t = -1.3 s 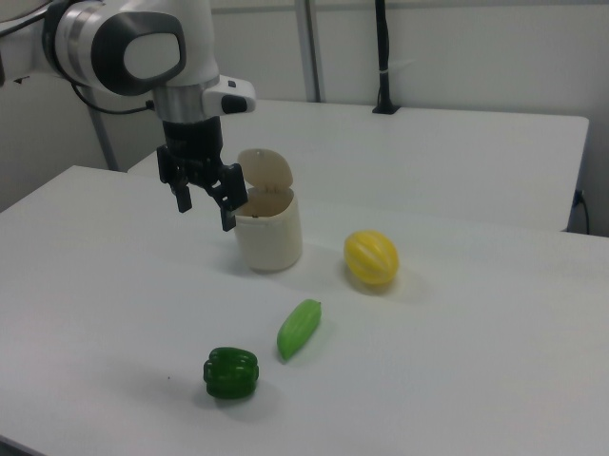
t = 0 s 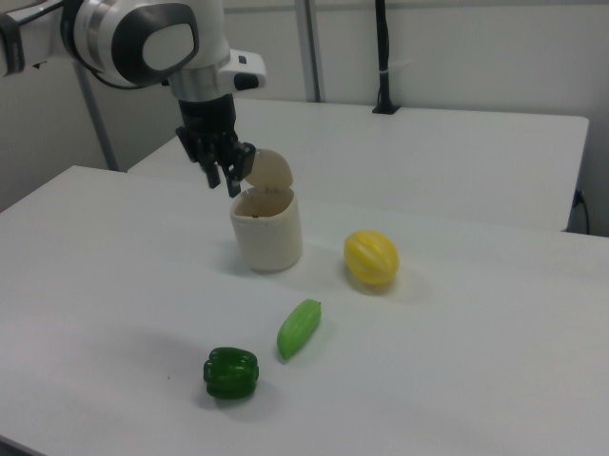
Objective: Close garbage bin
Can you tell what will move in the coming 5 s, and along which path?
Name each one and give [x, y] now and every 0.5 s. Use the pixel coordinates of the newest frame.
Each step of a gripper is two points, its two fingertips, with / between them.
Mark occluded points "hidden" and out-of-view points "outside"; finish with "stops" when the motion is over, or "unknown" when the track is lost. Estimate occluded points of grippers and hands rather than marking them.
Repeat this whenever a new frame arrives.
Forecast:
cream garbage bin lid: [265, 170] [265, 170] [265, 170] [265, 170] [265, 170] [264, 181] [263, 192] [263, 197] stops
black robot gripper: [215, 187]/[233, 196] [234, 170]/[248, 177] [254, 152]/[263, 158] [273, 135]/[278, 139] [271, 142]/[276, 146] [264, 167]/[268, 169] [255, 193]/[259, 194] [250, 195]/[254, 196] [246, 189]/[250, 191] [215, 191]/[232, 197] [174, 197]/[208, 209]

